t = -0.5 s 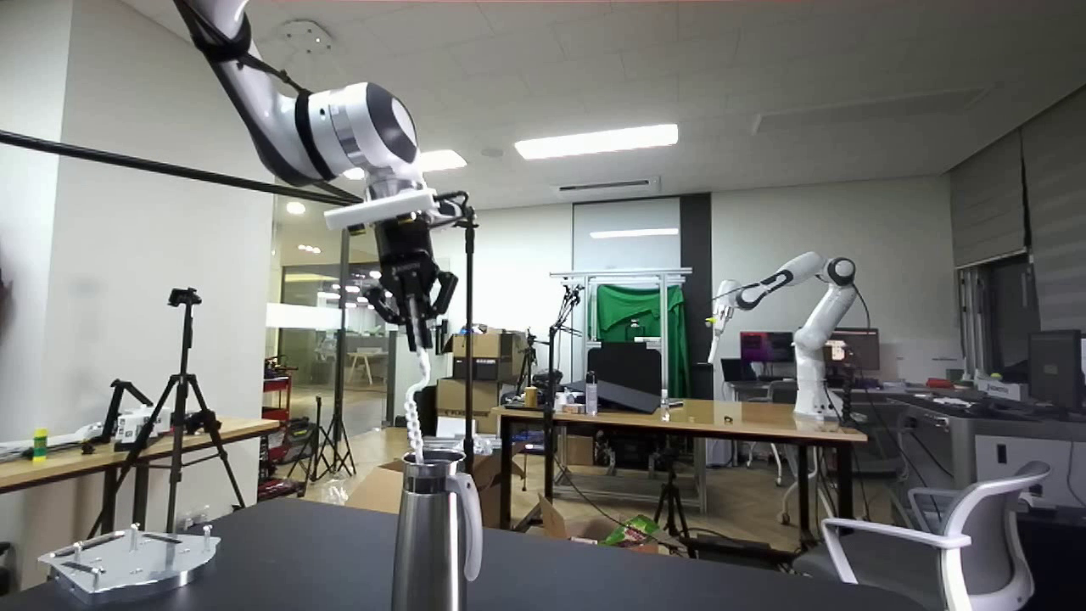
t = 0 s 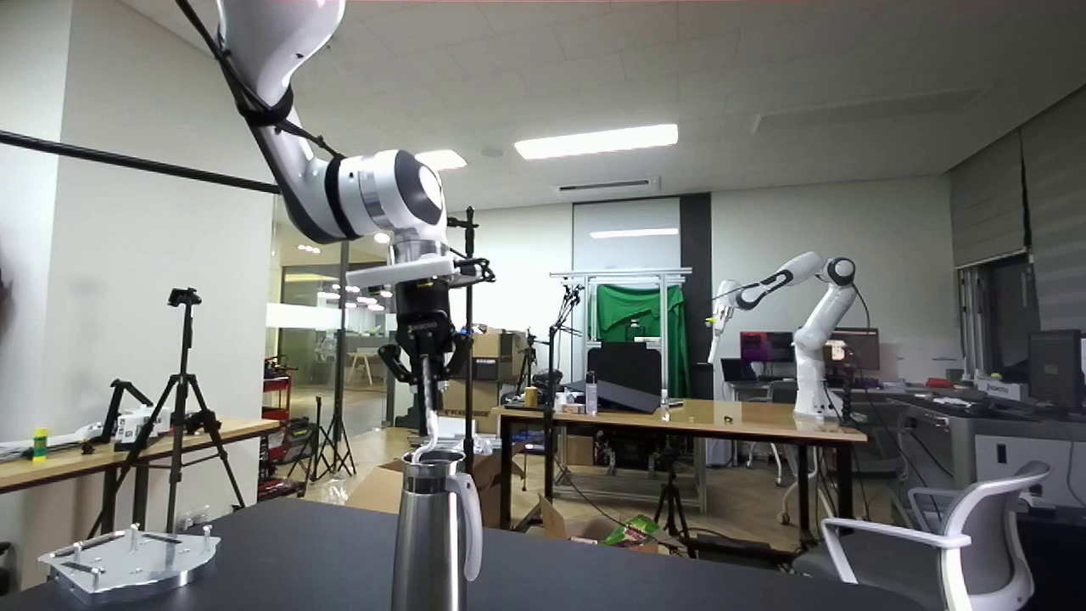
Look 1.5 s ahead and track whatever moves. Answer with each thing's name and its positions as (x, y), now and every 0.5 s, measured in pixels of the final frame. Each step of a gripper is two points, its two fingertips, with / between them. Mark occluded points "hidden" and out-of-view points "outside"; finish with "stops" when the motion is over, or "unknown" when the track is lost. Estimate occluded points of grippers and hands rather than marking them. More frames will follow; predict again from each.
white bottle brush with blue head: (423, 502) (411, 412) (411, 381) (411, 394)
gripper: (438, 410)/(427, 411) (420, 335)/(409, 338) (404, 299)/(394, 302) (406, 301)/(395, 304)

